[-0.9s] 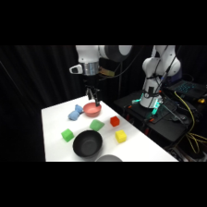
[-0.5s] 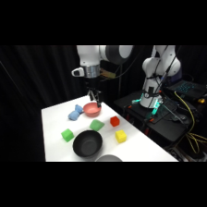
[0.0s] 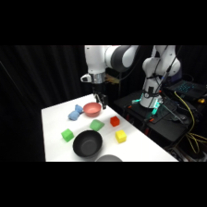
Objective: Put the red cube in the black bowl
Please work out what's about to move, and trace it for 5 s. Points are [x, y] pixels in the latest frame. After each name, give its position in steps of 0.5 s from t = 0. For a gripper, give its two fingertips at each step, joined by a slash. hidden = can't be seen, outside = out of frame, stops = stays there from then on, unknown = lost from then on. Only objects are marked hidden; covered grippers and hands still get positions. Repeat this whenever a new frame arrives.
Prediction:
red cube: [115, 121] [115, 121] [115, 121] [115, 121] [115, 121] [114, 121] [114, 119] [113, 112] [107, 110] [95, 116] [88, 130]
gripper: [99, 103]/[105, 109] [106, 107]/[112, 113] [111, 110]/[117, 116] [111, 114]/[117, 121] [111, 116]/[116, 123] [112, 119]/[116, 125] [113, 119]/[116, 123] [112, 111]/[115, 116] [106, 109]/[110, 114] [93, 114]/[97, 120] [87, 128]/[89, 135]

